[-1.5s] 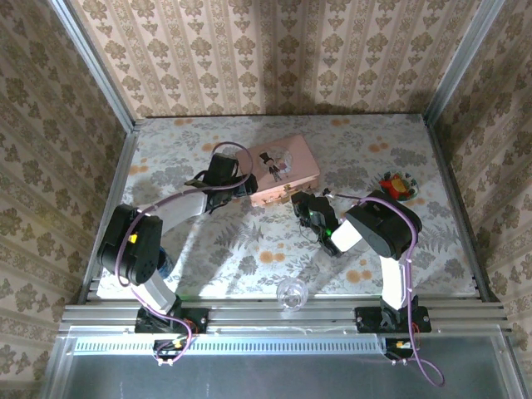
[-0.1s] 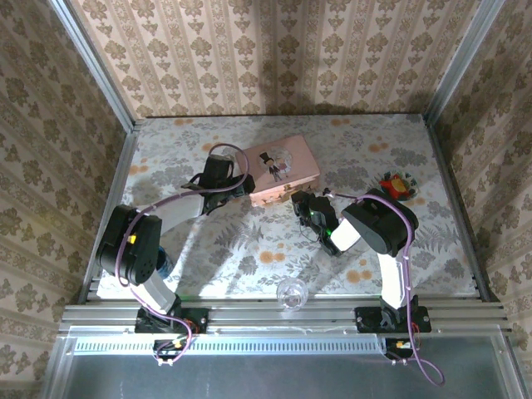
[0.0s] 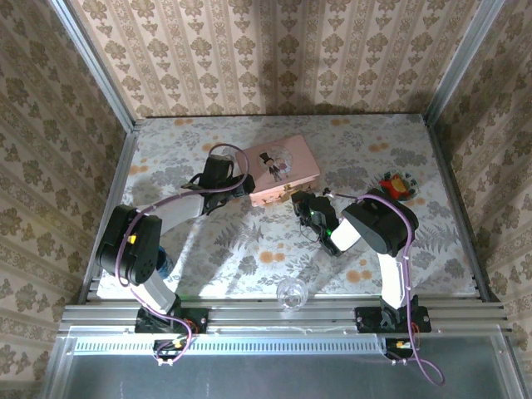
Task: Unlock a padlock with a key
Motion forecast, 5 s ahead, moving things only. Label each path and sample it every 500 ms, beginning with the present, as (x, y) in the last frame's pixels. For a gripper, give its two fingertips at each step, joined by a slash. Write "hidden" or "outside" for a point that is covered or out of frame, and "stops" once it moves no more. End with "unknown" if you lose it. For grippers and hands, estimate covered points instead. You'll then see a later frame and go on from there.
brass padlock: (293, 192) (296, 194) (298, 196) (304, 198) (314, 201) (313, 210) (298, 218) (292, 225) (293, 229) (304, 230) (316, 229)
small key: hidden hidden hidden (295, 206) (307, 213) (308, 227) (295, 234) (292, 240) (295, 245) (305, 245) (316, 242)
robot's left gripper: (233, 185)/(249, 180) (232, 185)/(249, 179) (220, 185)/(246, 178) (210, 184)/(236, 174) (195, 192)/(219, 180) (198, 194)/(220, 181) stops
robot's right gripper: (295, 191)/(295, 191) (301, 190)/(301, 190) (302, 191)/(302, 191) (305, 191)/(305, 191) (321, 195)/(321, 195) (313, 207)/(313, 207) (298, 215)/(298, 215) (287, 222)/(287, 222) (294, 225)/(294, 225) (304, 226)/(304, 226) (319, 226)/(319, 226)

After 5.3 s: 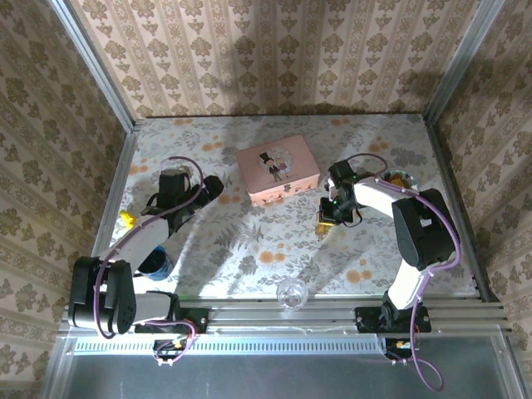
robot's left gripper: (198, 197)/(218, 181) (186, 197)/(206, 181) (152, 193)/(178, 178) (147, 195)/(176, 185) (152, 193)/(182, 189) (156, 187)/(185, 186) (164, 185)/(192, 186) stops
robot's right gripper: (322, 220)/(323, 220) (324, 212)/(332, 213) (351, 195)/(369, 196) (362, 186)/(395, 191) (366, 191)/(398, 195) (368, 181)/(399, 185) (370, 182)/(402, 186) (364, 187)/(393, 188) (360, 178)/(388, 178) (349, 182)/(376, 178) (355, 182)/(384, 181)

